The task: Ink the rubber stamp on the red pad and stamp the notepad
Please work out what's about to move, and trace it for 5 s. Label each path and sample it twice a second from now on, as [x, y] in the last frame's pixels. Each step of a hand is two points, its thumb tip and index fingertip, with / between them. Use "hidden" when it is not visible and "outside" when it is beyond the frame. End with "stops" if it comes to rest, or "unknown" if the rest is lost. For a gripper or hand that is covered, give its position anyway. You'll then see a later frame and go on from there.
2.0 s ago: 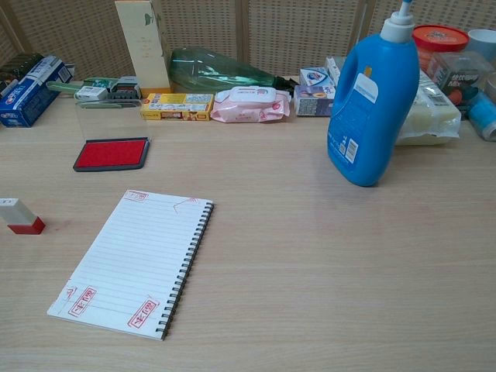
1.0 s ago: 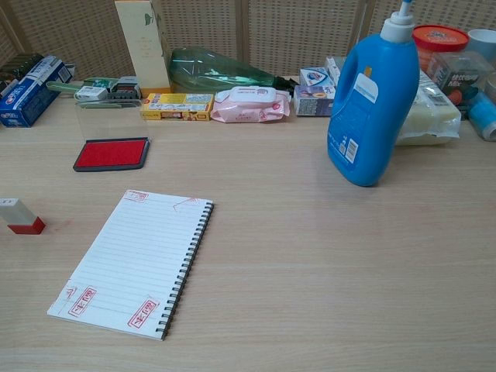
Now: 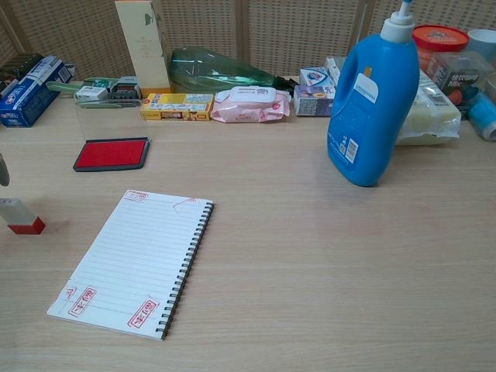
white and red rubber stamp: [20, 216] [20, 216] [21, 215] [23, 213] [25, 204] [31, 172] [53, 137] [75, 133] [85, 142] stops
grey robot hand: [0, 211]/[5, 184] [0, 219]/[16, 195] [5, 214]/[22, 194] [10, 211]/[21, 198] [10, 201]/[18, 194] [16, 169]/[24, 161] [40, 132]/[50, 124] [65, 131]/[76, 124] [76, 139]/[85, 133] [77, 142]/[88, 137] [78, 142]/[88, 137]

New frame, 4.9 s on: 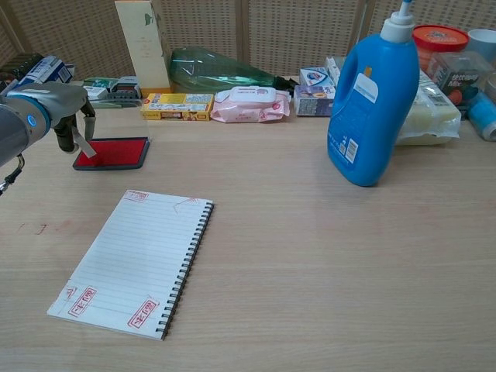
white and red rubber stamp: [84, 145] [89, 134] [84, 139] [84, 167] [100, 194] [125, 217] [136, 229] [138, 232] [140, 229] [135, 219] [108, 172]
grey robot hand: [77, 145]/[88, 140] [79, 133]/[90, 125] [72, 133]/[84, 129] [71, 158]/[86, 155] [86, 185]/[102, 184] [113, 207]/[128, 208] [125, 222]/[140, 226] [129, 229]/[143, 232] [130, 224]/[144, 226] [125, 215]/[139, 216] [95, 166]/[110, 165]

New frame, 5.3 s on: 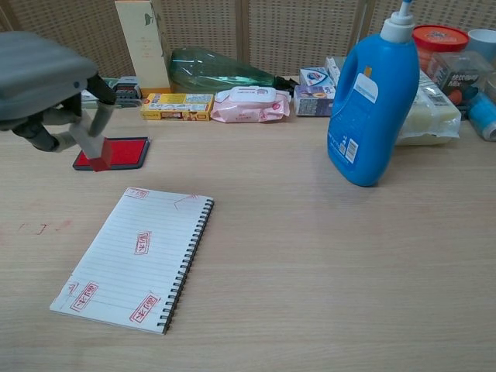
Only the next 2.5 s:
white and red rubber stamp: [91, 143] [9, 143] [5, 167] [20, 183] [36, 190] [43, 193]
grey robot hand: [77, 137]/[93, 134] [0, 136]/[5, 133] [0, 160]/[5, 157] [7, 177]/[18, 172] [15, 185]/[22, 172] [12, 186]/[16, 167]

